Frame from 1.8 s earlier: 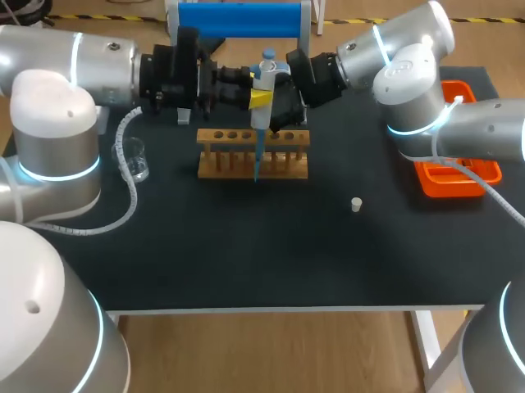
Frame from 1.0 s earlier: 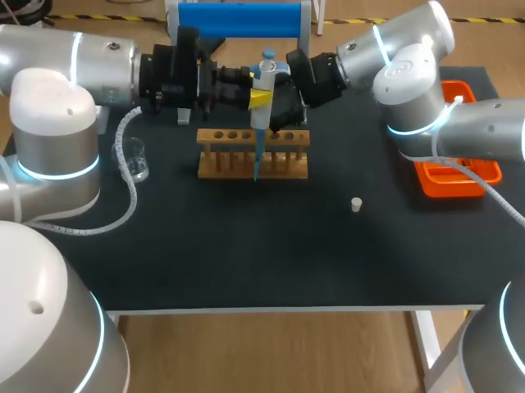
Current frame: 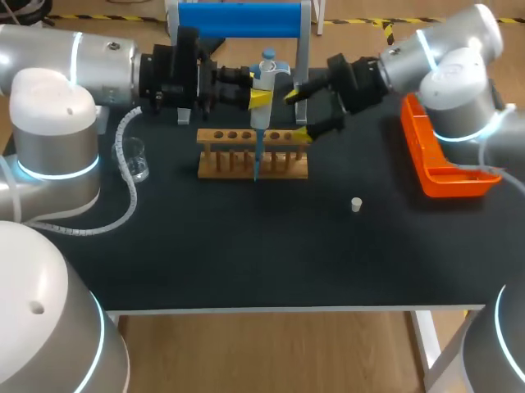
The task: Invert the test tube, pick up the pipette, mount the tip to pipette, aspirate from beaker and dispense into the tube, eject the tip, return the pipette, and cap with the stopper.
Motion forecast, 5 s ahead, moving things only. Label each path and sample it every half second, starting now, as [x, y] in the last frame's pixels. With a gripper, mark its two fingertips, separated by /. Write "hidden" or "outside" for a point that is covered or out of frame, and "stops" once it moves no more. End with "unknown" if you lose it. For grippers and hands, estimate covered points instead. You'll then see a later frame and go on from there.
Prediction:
white and blue pipette: [263, 102] [263, 102] [263, 102] [263, 102] [263, 102] [263, 102] [263, 102] [263, 102] [263, 102] [270, 100] [302, 98]
translucent pipette tip: [257, 170] [257, 170] [257, 170] [257, 170] [257, 170] [257, 170] [257, 170] [257, 170] [257, 170] [265, 168] [297, 165]
robot's left gripper: [271, 84]/[272, 94] [272, 84]/[272, 94] [272, 84]/[272, 94] [272, 84]/[272, 94] [271, 84]/[272, 94] [271, 84]/[272, 94] [271, 84]/[272, 94] [271, 84]/[272, 94] [271, 83]/[272, 93] [272, 79]/[273, 98] [271, 71]/[274, 107]
robot's right gripper: [288, 136]/[282, 106] [329, 140]/[320, 104] [340, 146]/[328, 108] [303, 137]/[294, 102] [276, 134]/[268, 100] [258, 130]/[253, 96] [249, 127]/[246, 92] [246, 115]/[245, 101] [247, 113]/[246, 104] [251, 113]/[249, 103] [290, 110]/[288, 101]

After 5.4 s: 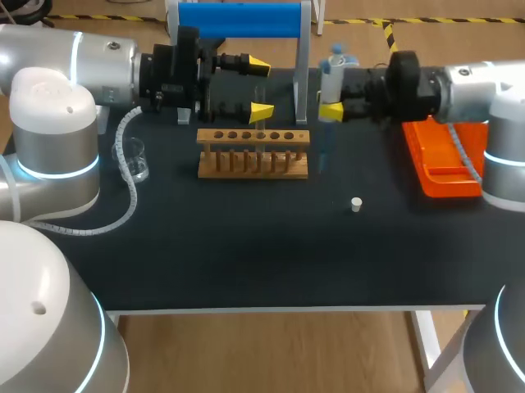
white and blue pipette: [331, 96] [360, 89] [424, 80] [465, 75] [467, 75] [483, 71] [498, 70] [506, 72] [502, 74] stops
translucent pipette tip: [322, 163] [345, 159] [399, 150] [434, 144] [435, 143] [448, 138] [459, 138] [466, 139] stops
robot's right gripper: [316, 108]/[314, 99] [345, 102]/[342, 92] [408, 91]/[403, 82] [453, 89]/[448, 79] [453, 89]/[448, 80] [466, 84]/[461, 74] [497, 81]/[492, 71] [493, 86]/[487, 76] [491, 87]/[485, 78] stops

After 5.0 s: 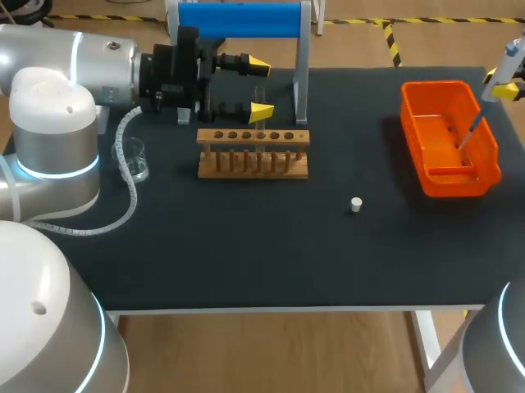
robot's left gripper: [271, 71]/[273, 107] [271, 71]/[273, 107] [315, 50]/[320, 84] [382, 33]/[394, 65] [404, 43]/[410, 58] [411, 50]/[411, 50] [451, 43]/[451, 43] [483, 41]/[483, 41] [486, 42]/[486, 42] [499, 35]/[499, 35] [514, 34]/[514, 34]

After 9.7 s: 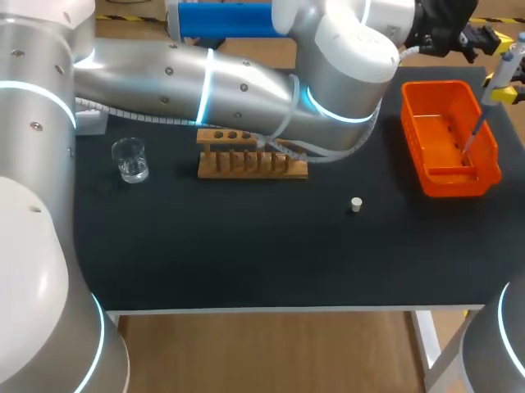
robot's left gripper: [512, 42]/[512, 42] [511, 44]/[511, 44] [510, 45]/[510, 45] [511, 46]/[511, 46] [513, 47]/[513, 47] [513, 33]/[513, 33] [499, 7]/[506, 16] outside/[488, 23] [440, 21]/[457, 48] [419, 38]/[439, 65] [417, 36]/[437, 63]

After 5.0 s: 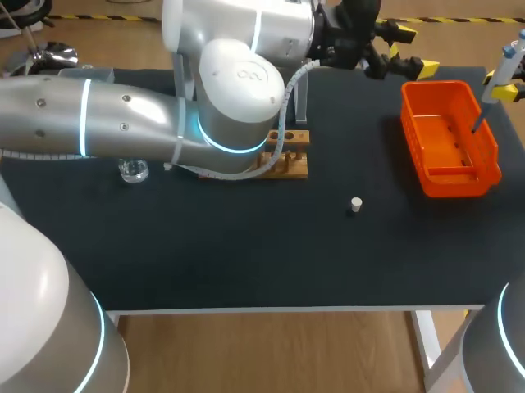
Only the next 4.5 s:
robot's left gripper: [417, 36]/[437, 63] [377, 41]/[398, 70] [328, 61]/[350, 90] [304, 75]/[325, 102] [300, 77]/[320, 106] [302, 74]/[321, 104] [303, 70]/[321, 101] [302, 66]/[318, 97] stops

